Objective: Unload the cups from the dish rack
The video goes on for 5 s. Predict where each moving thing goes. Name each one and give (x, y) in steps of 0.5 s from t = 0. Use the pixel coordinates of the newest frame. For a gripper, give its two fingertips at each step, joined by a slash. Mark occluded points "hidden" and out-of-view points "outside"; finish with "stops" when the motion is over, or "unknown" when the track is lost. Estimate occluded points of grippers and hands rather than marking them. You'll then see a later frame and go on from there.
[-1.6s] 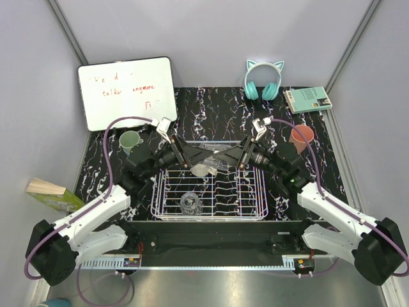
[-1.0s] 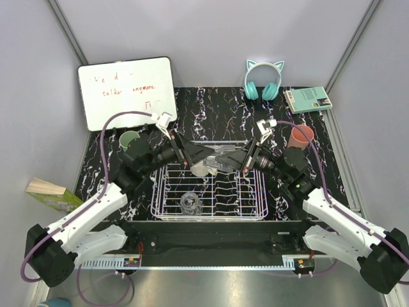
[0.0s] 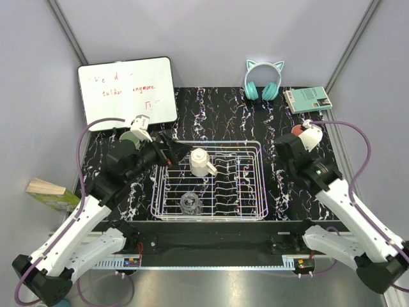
robot's left gripper: (176, 146)/(191, 146) (174, 156)/(190, 155) (176, 159)/(192, 156) (176, 161)/(192, 157) (177, 161)/(193, 158) (177, 163)/(193, 159) (177, 164)/(194, 161) (180, 181)/(200, 183) (181, 195)/(203, 199) (182, 197)/(203, 201) (186, 197)/(201, 200)
robot's right gripper: (282, 155)/(283, 155) (289, 162)/(290, 163) (290, 166)/(291, 166) (288, 164)/(288, 165) (286, 165)/(288, 167) (286, 160)/(291, 164) (278, 136)/(294, 149) (261, 148)/(278, 158) (248, 154)/(265, 161) stops

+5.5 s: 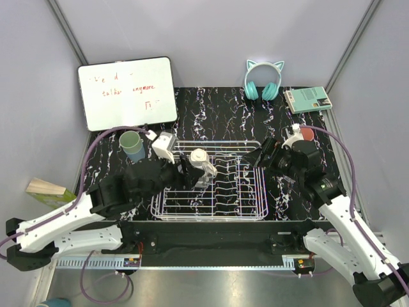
clear glass tumbler: (202, 175) (213, 157) (223, 149) (224, 150) (224, 149) (223, 154) (222, 160) (218, 163) (219, 161) (220, 165) (224, 169)
robot's left gripper: (188, 165)/(203, 170) (203, 149)/(213, 150) (218, 143)/(223, 143) (222, 145)/(227, 144) (220, 142)/(225, 141) (220, 148)/(224, 148) (215, 153)/(221, 153) (211, 157)/(216, 157) (215, 156)/(219, 155) (217, 156)/(221, 156) (196, 143)/(204, 140)
robot's right gripper: (244, 156)/(259, 162) (238, 152)/(248, 156) (234, 152)/(241, 154) (219, 156)/(222, 156) (216, 154)/(219, 154) (217, 159)/(220, 159) (218, 165)/(221, 164) (223, 155)/(227, 155) (217, 151)/(217, 151) (221, 154)/(221, 154) (226, 161)/(226, 161)

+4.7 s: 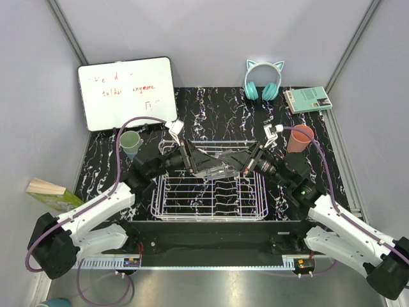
clear glass tumbler: (221, 166) (232, 168) (267, 151) hidden (297, 163) (296, 164) stops
robot's left gripper: (215, 158)/(220, 159) (194, 144)/(203, 140) (181, 153)/(194, 148) (172, 161)/(187, 155) (173, 162)/(188, 156) (173, 163)/(188, 157) (173, 165)/(188, 159) (173, 166)/(189, 160) (181, 161)/(200, 157) (188, 155)/(209, 153) (188, 158)/(209, 156)
robot's right gripper: (221, 157)/(221, 157) (228, 162)/(229, 162) (269, 140)/(271, 140) (299, 148)/(300, 149) (298, 152)/(299, 153) (298, 150)/(299, 151) (294, 155)/(295, 155) (289, 145)/(300, 152) (267, 135)/(281, 143) (258, 141)/(272, 147) (256, 142)/(269, 148)

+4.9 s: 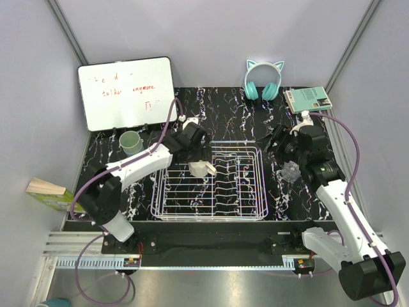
white mug: (201, 164) (199, 164) (200, 163) (209, 150) (216, 142) (218, 143) (220, 147) (223, 152) (236, 152) (264, 130) (274, 120)
robot's left gripper: (188, 157)/(209, 156) (190, 159)/(207, 158) (191, 159)/(209, 159) (204, 142)/(216, 140) (215, 136)/(218, 134) (220, 139)/(221, 137) (222, 142)/(223, 141) (224, 143)/(225, 143) (200, 128)/(206, 123) (187, 135)/(197, 128) (183, 147)/(195, 140)
robot's right gripper: (256, 142)/(269, 148) (256, 144)/(269, 150) (255, 145)/(268, 151) (246, 146)/(256, 151) (240, 147)/(243, 149) (228, 147)/(231, 149) (222, 147)/(222, 148) (224, 150)/(225, 150) (232, 155)/(232, 155) (260, 125)/(261, 125) (275, 116)/(275, 116)

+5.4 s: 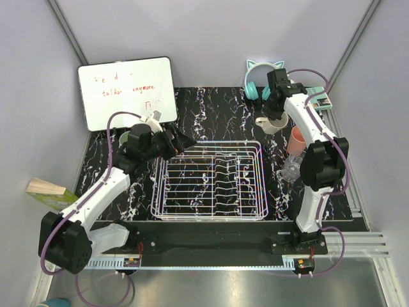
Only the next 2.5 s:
white mug: (272, 122) (268, 131) stops
robot's left gripper: (184, 149)/(196, 142) (184, 154)/(197, 147) (184, 156)/(197, 149) (186, 158)/(199, 150) (185, 159)/(199, 152) (172, 158)/(192, 155)
robot's right gripper: (267, 118)/(267, 118) (262, 128)/(263, 129) (262, 128)/(263, 129) (259, 127)/(265, 129) (255, 112)/(267, 118) (240, 134)/(259, 137)

